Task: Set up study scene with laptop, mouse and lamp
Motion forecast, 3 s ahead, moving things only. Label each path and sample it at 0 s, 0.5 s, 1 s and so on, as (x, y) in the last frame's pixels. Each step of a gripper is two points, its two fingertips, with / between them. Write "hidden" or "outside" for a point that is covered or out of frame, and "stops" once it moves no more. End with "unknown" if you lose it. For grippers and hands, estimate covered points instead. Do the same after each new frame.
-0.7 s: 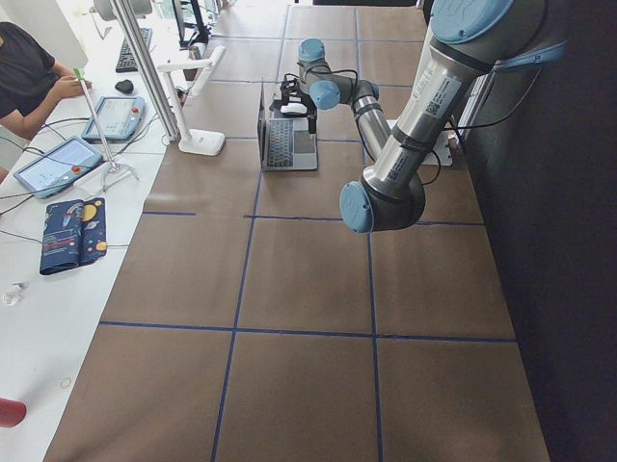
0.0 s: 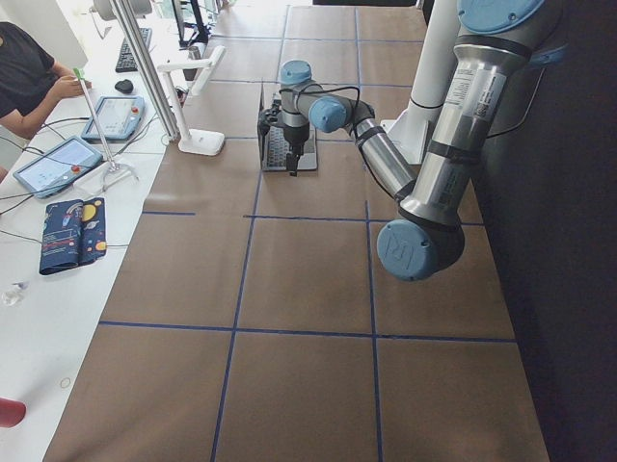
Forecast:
robot's left gripper: (295, 173)/(301, 153) (280, 224)/(288, 200) (283, 280)/(290, 251) (283, 330)/(290, 296) (287, 347)/(291, 311) stops

